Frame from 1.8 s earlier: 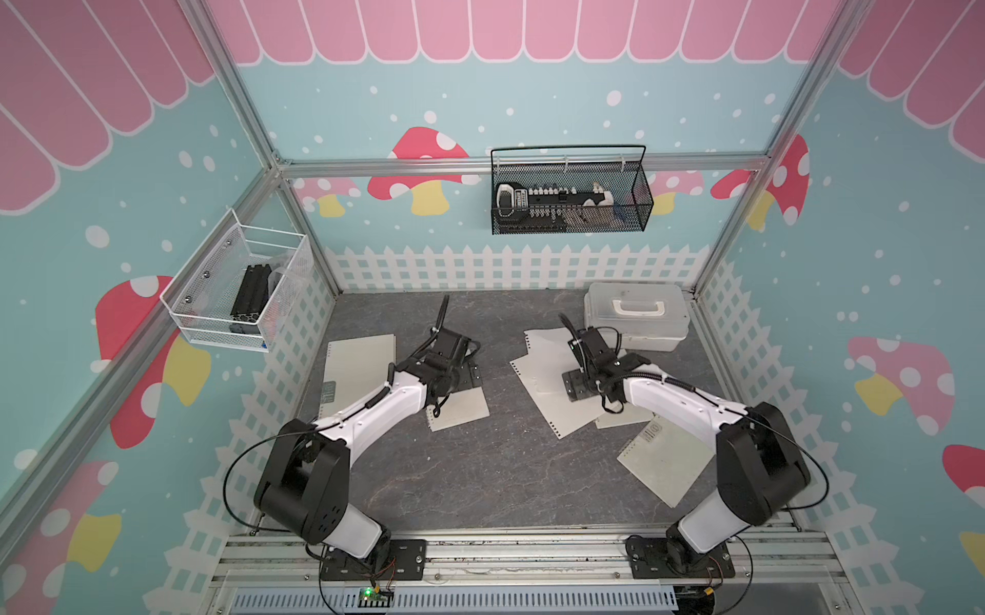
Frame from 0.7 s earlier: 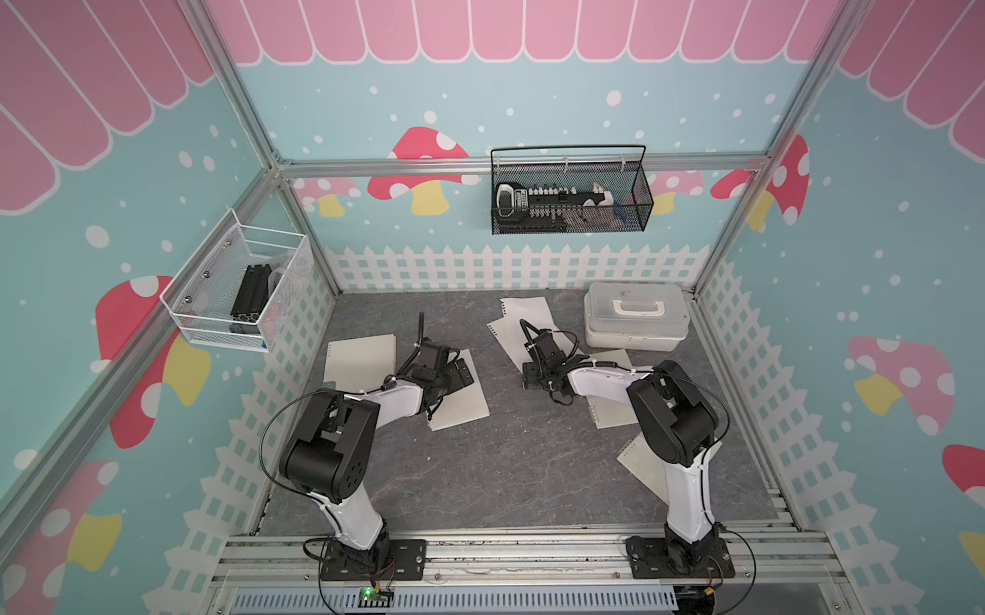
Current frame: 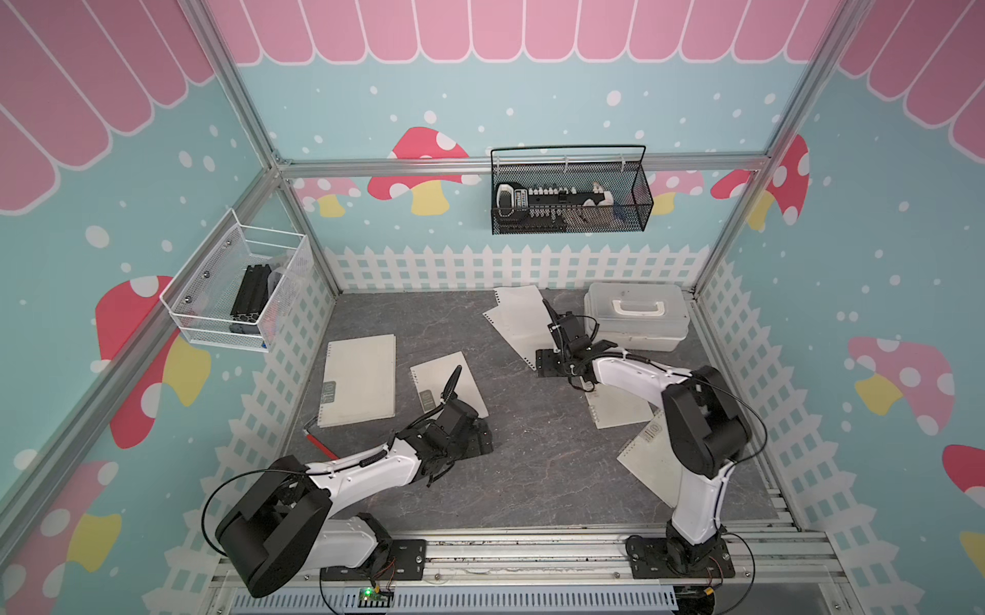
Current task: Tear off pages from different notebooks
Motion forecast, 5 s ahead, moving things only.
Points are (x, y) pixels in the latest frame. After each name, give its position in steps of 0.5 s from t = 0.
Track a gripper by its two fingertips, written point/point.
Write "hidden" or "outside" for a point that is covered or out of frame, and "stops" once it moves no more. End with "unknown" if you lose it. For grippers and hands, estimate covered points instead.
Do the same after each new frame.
small cream notebook: (448, 391) (445, 367) (446, 343) stops
medium cream spiral notebook: (614, 389) (614, 389) (614, 389) (590, 389) (559, 394) (551, 396) (536, 414) (517, 419) (494, 424) stops
robot's left gripper: (455, 444)/(490, 435) (443, 404)/(476, 391) (428, 373)/(458, 358) (468, 377)/(499, 366) (504, 392)/(532, 383) (528, 387)/(547, 383) (509, 422)/(520, 418) (490, 430)/(506, 423) (461, 431)/(485, 416) (438, 435)/(465, 418) (460, 417)/(481, 403)
robot's right gripper: (538, 363)/(565, 363) (602, 383)/(640, 387) (612, 389)/(647, 394) (592, 384)/(621, 385) (559, 408)/(585, 402) (563, 404)/(580, 405) (553, 414)/(564, 416) (527, 412)/(535, 413) (494, 406)/(502, 403) (507, 419)/(525, 416) (513, 420)/(523, 419)

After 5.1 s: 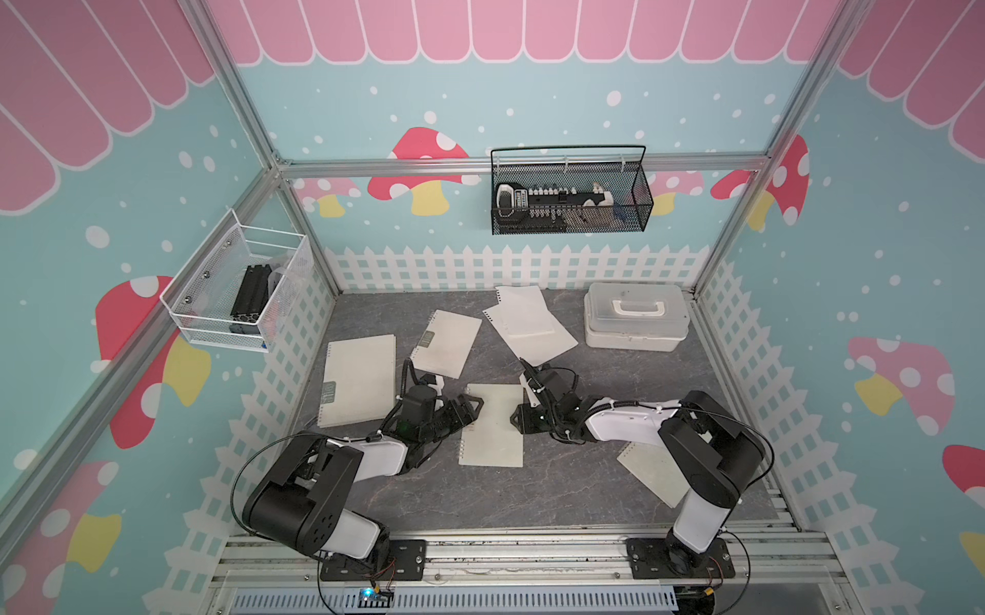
medium cream spiral notebook: (493, 424) (493, 424) (493, 423) (491, 423) (491, 422) (490, 422) (484, 425) (478, 428) (470, 433) stops
robot's left gripper: (462, 416)/(482, 403) (465, 417)/(485, 404) (466, 417)/(486, 403) (468, 415)/(487, 401) (473, 415)/(482, 397) (456, 409)/(466, 389) (412, 408)/(429, 385) (417, 403)/(434, 381) (418, 412)/(432, 394) stops
robot's right gripper: (512, 420)/(521, 419) (511, 418)/(526, 417) (514, 417)/(522, 417) (506, 409)/(513, 409) (476, 405)/(488, 405) (463, 397)/(474, 396) (438, 401)/(447, 399) (428, 415)/(438, 410) (428, 433)/(438, 423) (501, 402)/(517, 398) (510, 409)/(525, 406)

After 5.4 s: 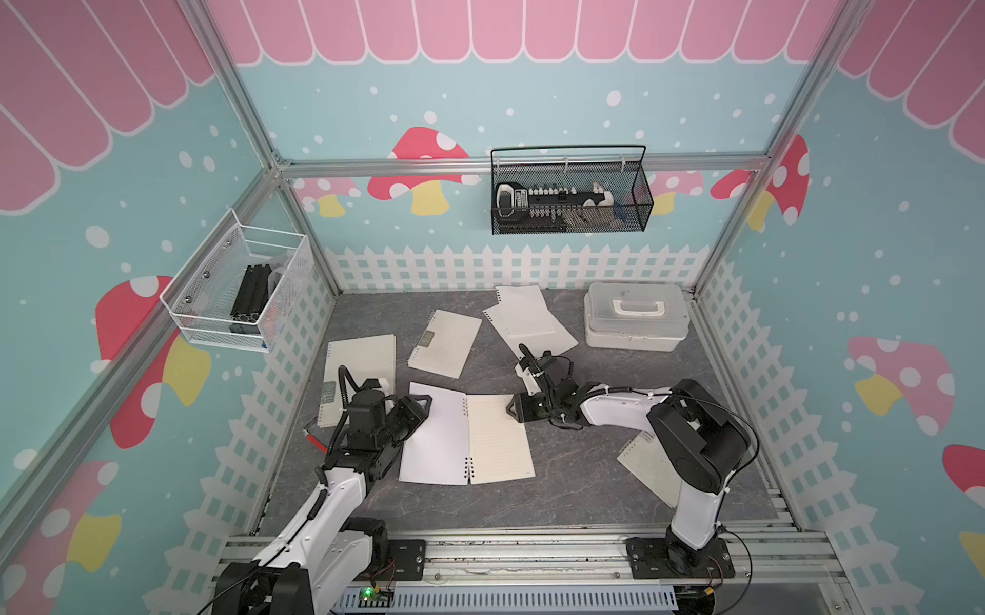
robot's right gripper: (508, 410)/(520, 408) (504, 411)/(514, 409) (502, 410)/(508, 409) (502, 412)/(513, 411) (513, 409)/(524, 407) (509, 406)/(517, 404) (508, 403)/(515, 401) (494, 391)/(499, 390) (482, 406)/(489, 406) (476, 398)/(484, 399) (477, 399)/(485, 400)

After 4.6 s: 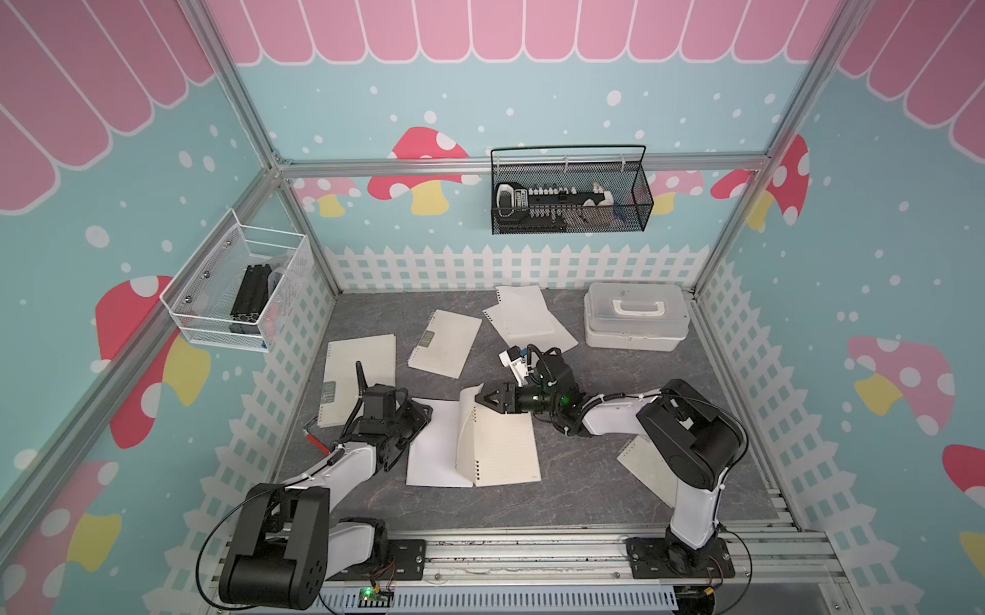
medium cream spiral notebook: (473, 443) (473, 440) (477, 440) (477, 443) (477, 443) (478, 443) (480, 445) (483, 448) (486, 451) (486, 458) (486, 461)
robot's left gripper: (423, 418)/(431, 409) (420, 412)/(434, 397) (422, 409)/(439, 394) (426, 404)/(448, 391) (464, 411)/(485, 399) (471, 407)/(489, 395) (463, 390)/(481, 376) (477, 381)/(490, 369) (495, 381)/(510, 373) (497, 387)/(498, 386) (482, 388)/(483, 388)
robot's right gripper: (476, 398)/(484, 398) (478, 401)/(486, 401) (478, 402)/(486, 403) (479, 404)/(487, 404) (492, 400)/(502, 400) (497, 403)/(499, 403) (497, 406)/(498, 406) (502, 408)/(503, 408) (502, 410)/(503, 410) (494, 416)/(496, 414) (489, 420)/(494, 415)

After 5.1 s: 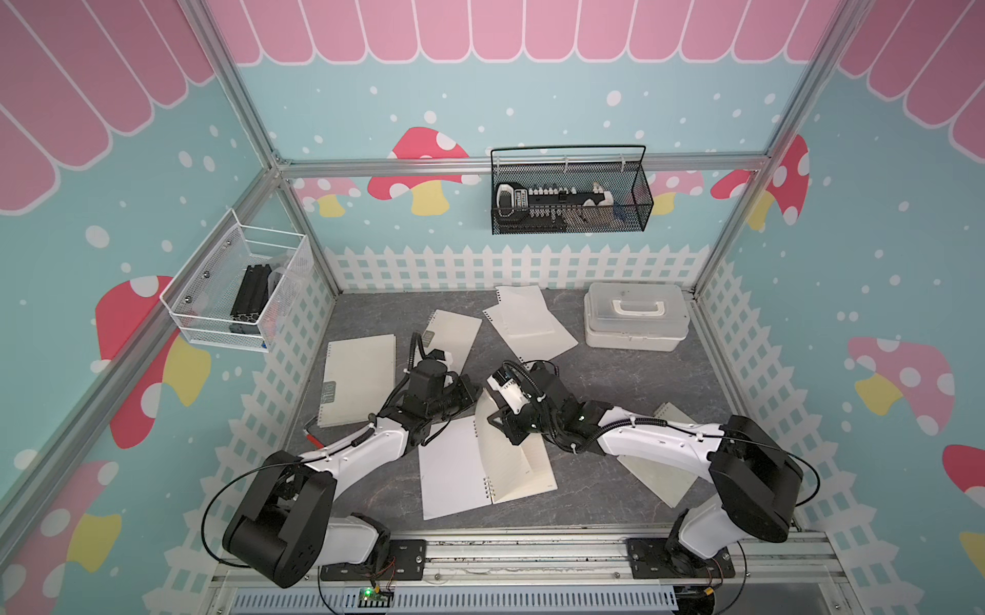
robot's left gripper: (481, 387)/(482, 387) (471, 381)/(481, 374) (478, 393)/(483, 390) (484, 387)/(485, 387) (491, 378)/(491, 378) (487, 373)/(487, 373) (466, 434)/(482, 426) (478, 424)/(492, 416) stops
robot's right gripper: (489, 419)/(493, 415) (488, 421)/(491, 419) (490, 418)/(493, 416) (492, 418)/(494, 415) (488, 421)/(504, 409) (508, 406)/(520, 401) (525, 433)/(540, 430) (528, 434)/(540, 433) (521, 432)/(532, 430) (507, 421)/(515, 420) (502, 415)/(508, 414)

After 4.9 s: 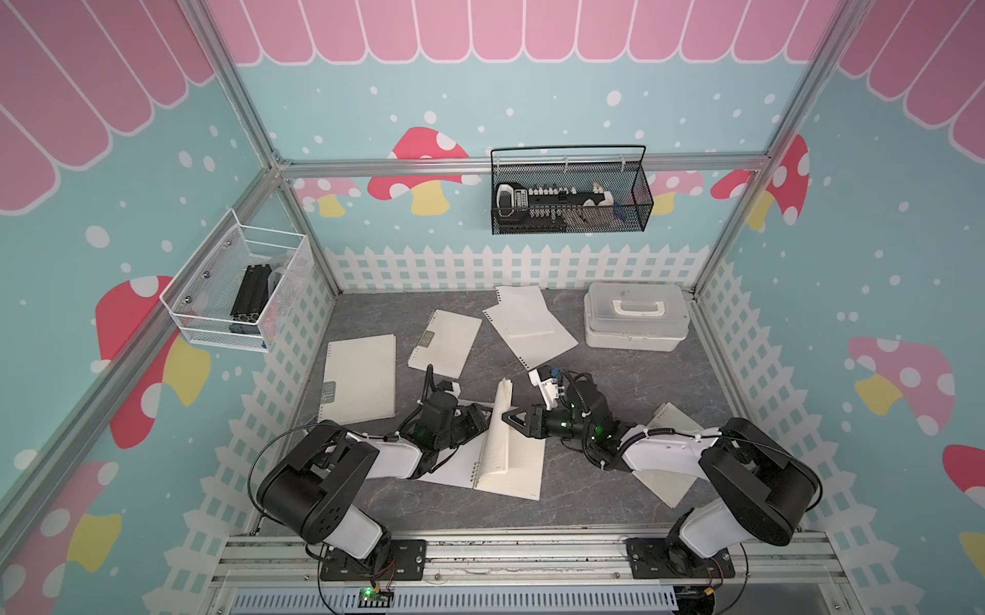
medium cream spiral notebook: (480, 447) (480, 447) (479, 449) (477, 449) (467, 446) (458, 444) (453, 443) (453, 443) (454, 445) (461, 456) (462, 449)
robot's left gripper: (482, 422)/(495, 413) (481, 423)/(494, 414) (475, 429)/(490, 420) (472, 429)/(487, 420) (464, 427)/(481, 414) (454, 397)/(477, 384) (477, 402)/(506, 397) (478, 394)/(510, 392) (481, 390)/(512, 390) (493, 388)/(498, 388) (495, 384)/(496, 384)

